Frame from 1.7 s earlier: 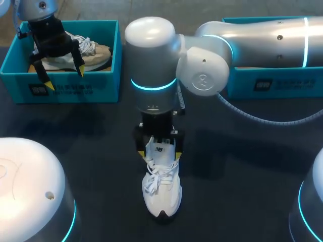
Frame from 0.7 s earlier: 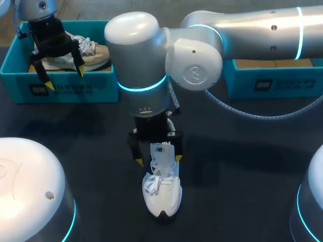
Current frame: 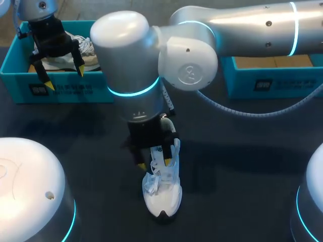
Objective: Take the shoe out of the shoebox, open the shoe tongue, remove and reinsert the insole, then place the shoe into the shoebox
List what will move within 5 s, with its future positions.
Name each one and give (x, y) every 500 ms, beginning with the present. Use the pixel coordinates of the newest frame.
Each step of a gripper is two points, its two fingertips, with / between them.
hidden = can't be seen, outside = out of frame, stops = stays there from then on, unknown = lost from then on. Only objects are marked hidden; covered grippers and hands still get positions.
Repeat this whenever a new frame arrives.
robot's right gripper: (147, 168)/(165, 165) (155, 166)/(165, 164) (161, 155)/(170, 155) (166, 156)/(176, 156) (161, 151)/(171, 151) (154, 148)/(170, 145) (156, 141)/(179, 126) (162, 144)/(175, 123) (168, 133)/(168, 111) (164, 129)/(164, 107) (164, 132)/(164, 110)

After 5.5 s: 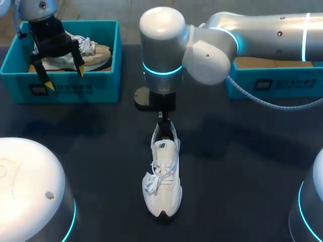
white sneaker with black trim: (163, 171) (163, 171) (164, 171) (172, 165) (188, 144) (205, 129) (223, 116) (250, 90) (275, 64) (287, 48) (299, 33)
robot's right gripper: (165, 137)/(165, 116) (166, 138)/(166, 117) (167, 135)/(168, 124) (167, 130)/(167, 127) (181, 107)/(181, 104) (188, 96)/(188, 93) (202, 85)/(202, 81) (234, 53)/(233, 50) (247, 34)/(246, 32) (249, 28)/(248, 25) (275, 4)/(274, 2)

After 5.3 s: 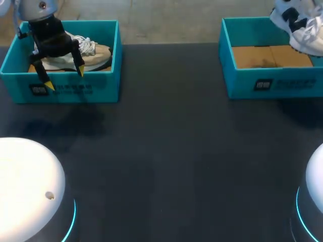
white sneaker with black trim: (306, 24) (308, 29) (300, 28) (291, 26) (287, 23) (285, 18) (284, 27) (283, 30) (281, 36) (282, 39) (286, 39)
robot's right gripper: outside (299, 6)/(299, 3) (311, 12)/(312, 9) (312, 12)/(315, 10) outside outside outside outside (322, 33)/outside outside outside

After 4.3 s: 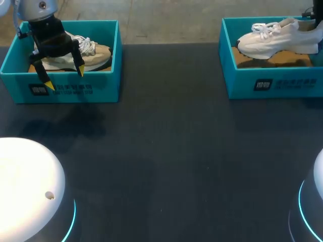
white sneaker with black trim: (281, 39) (284, 39) (286, 39) (284, 45) (282, 50) (280, 55) (281, 57) (281, 60) (280, 64) (279, 67) (278, 69)
robot's right gripper: outside outside outside outside (321, 50)/outside (321, 51)/outside (321, 55)/outside (321, 57)/outside (318, 62)/(321, 62) (318, 65)/(321, 65) (315, 70)/(318, 69)

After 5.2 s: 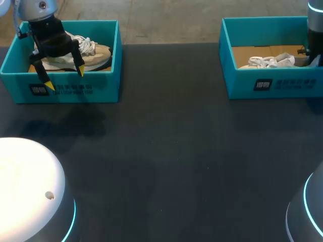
robot's left gripper: (79, 76)/(54, 88) (79, 76)/(54, 88) (79, 76)/(54, 88) (79, 76)/(54, 88) (79, 76)/(54, 88) (79, 76)/(54, 88) (79, 76)/(54, 88) (79, 76)/(54, 88) (79, 76)/(54, 88) (80, 76)/(53, 86) (63, 57)/(36, 64)
robot's right gripper: (315, 71)/(318, 71) (313, 73)/(317, 73) (308, 74)/(320, 72) (302, 67)/outside (303, 57)/outside (302, 51)/outside (298, 50)/outside (292, 53)/(319, 54) stops

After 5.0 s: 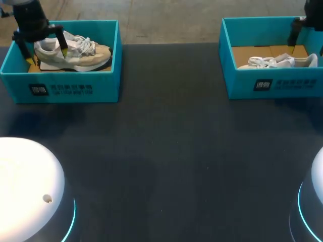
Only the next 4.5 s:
robot's left gripper: (63, 57)/(36, 64) (53, 33)/(27, 37) (55, 28)/(29, 33) (55, 32)/(31, 33) (48, 29)/(24, 28) (43, 33)/(20, 30) (45, 35)/(22, 32) (47, 42)/(28, 40) (49, 47)/(28, 45) (52, 52)/(32, 50)

